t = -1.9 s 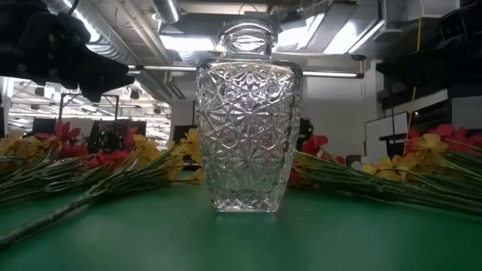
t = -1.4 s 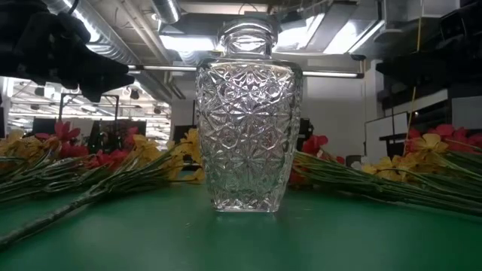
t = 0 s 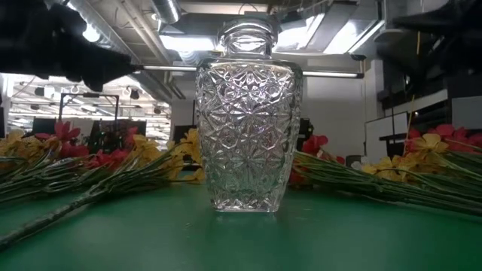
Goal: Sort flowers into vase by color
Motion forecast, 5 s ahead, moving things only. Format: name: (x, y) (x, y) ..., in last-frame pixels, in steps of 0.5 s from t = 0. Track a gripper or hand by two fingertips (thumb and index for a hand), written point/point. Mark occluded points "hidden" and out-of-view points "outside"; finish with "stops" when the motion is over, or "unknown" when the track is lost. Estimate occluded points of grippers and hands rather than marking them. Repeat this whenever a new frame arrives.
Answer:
robot's left gripper: (136, 64)/(130, 54) (124, 5)/outside (124, 4)/outside (127, 13)/outside (129, 18)/(121, 0) (131, 23)/(123, 6) (132, 28)/(125, 11) stops
robot's right gripper: (396, 11)/(380, 40) outside (401, 46)/(407, 69) (396, 86)/(409, 108) (441, 88)/(440, 129) (410, 105)/(420, 144) (400, 122)/(411, 155) (388, 129)/(411, 151) (390, 118)/(396, 129) (401, 141)/(416, 147) (393, 171)/(409, 172)

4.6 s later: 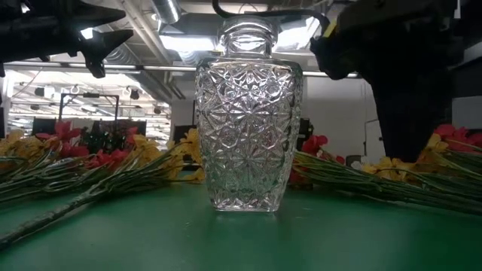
red flower bunch: (350, 173) (350, 173) (349, 173) (339, 168) (319, 142) hidden hidden hidden hidden (289, 11) (265, 10)
robot's left gripper: (133, 31)/(125, 14) (133, 31)/(125, 14) (133, 31)/(125, 14) (133, 31)/(125, 14) (133, 31)/(125, 14) (133, 31)/(125, 14) (133, 31)/(125, 14) (134, 36)/(127, 20) (134, 39)/(127, 22) stops
robot's right gripper: (401, 143)/(417, 150) (394, 184)/(410, 183) (403, 195)/(418, 193) (395, 188)/(395, 188) (358, 149)/(359, 149) (307, 48)/(308, 48) outside outside outside (274, 45)/(274, 45) (253, 57)/(253, 57)

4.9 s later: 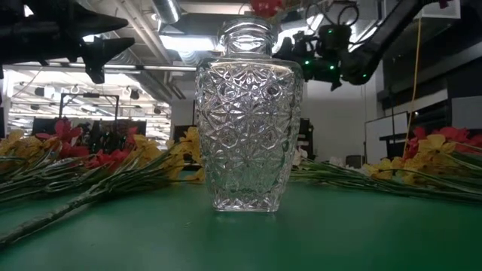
red flower bunch: (268, 9) (259, 14) hidden hidden hidden hidden hidden hidden hidden hidden hidden
robot's right gripper: (255, 57)/(255, 57) (252, 67)/(252, 67) (249, 79)/(249, 80) (249, 87)/(251, 89) (248, 103)/(251, 108) (244, 107)/(248, 115) (256, 115)/(261, 121) (303, 87)/(308, 92) (374, 60)/(382, 71) (429, 13)/(441, 42) outside

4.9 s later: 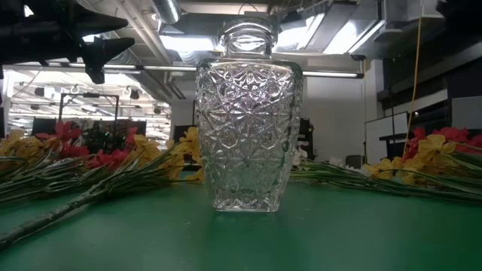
red flower bunch: (447, 148) (447, 148) (447, 148) (446, 149) (440, 150) (437, 151) (433, 152) (414, 117) (386, 60) (352, 44) (331, 34)
yellow flower bunch: (426, 169) (426, 169) (426, 169) (426, 169) (424, 169) (423, 169) (420, 170) (411, 170) stops
robot's right gripper: outside outside outside outside outside outside outside outside (418, 20)/(419, 20) outside (331, 20)/(331, 20)

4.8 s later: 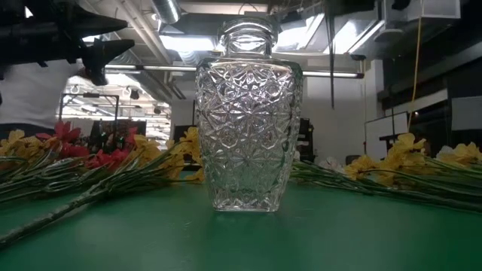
red flower bunch: (331, 34) hidden hidden hidden (278, 12) (278, 18) (279, 33) (281, 48) (283, 52) stops
robot's left gripper: (134, 42)/(127, 25) (134, 42)/(127, 25) (135, 49)/(128, 32) (135, 52)/(129, 36) (136, 53)/(131, 37) (137, 54)/(132, 39) (137, 54)/(132, 39) (137, 54)/(132, 39) (137, 54)/(132, 39) (133, 40)/(125, 23) (125, 19)/outside
robot's right gripper: (333, 10)/(333, 10) (332, 29)/(332, 29) (255, 14)/(255, 14) (274, 6)/(274, 6) (273, 36)/(273, 36) (270, 59)/(270, 59) (267, 82)/(267, 82) (266, 90)/(269, 92) (265, 94)/(272, 100) (278, 92)/(285, 98) (303, 94)/(309, 100)

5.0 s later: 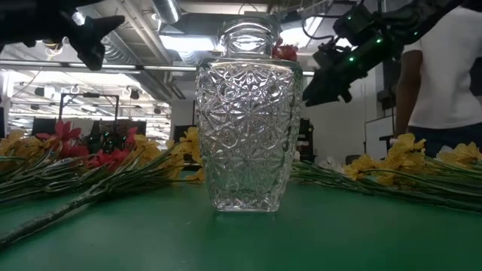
red flower bunch: (66, 164) (66, 164) (66, 164) (66, 164) (66, 164) (66, 164) (66, 165) (74, 176) (90, 176) (87, 125) (60, 60)
yellow flower bunch: (132, 178) (132, 178) (132, 178) (132, 178) (132, 178) (132, 178) (132, 178) (139, 176) (150, 173) stops
hand on the left: outside (375, 161)/(378, 169) (349, 161)/(353, 168) (336, 159)/(340, 166) outside outside outside outside (126, 99)/(120, 102) (98, 102)/(92, 105) outside
robot's left gripper: (125, 19)/outside (127, 45)/(108, 25) (87, 60)/(28, 38) (52, 149)/outside (75, 167)/(10, 173) (63, 169)/outside (68, 190)/(1, 200) (63, 196)/(27, 202) (89, 167)/(85, 168) (97, 132)/(93, 133) (106, 36)/(102, 36)
robot's right gripper: (303, 94)/(309, 100) (308, 92)/(314, 98) (313, 97)/(319, 104) (313, 97)/(318, 104) (313, 97)/(319, 104) (314, 99)/(320, 105) (314, 99)/(320, 105) (314, 98)/(319, 105) (315, 89)/(321, 97) (322, 64)/(326, 74) (328, 52)/(330, 65)

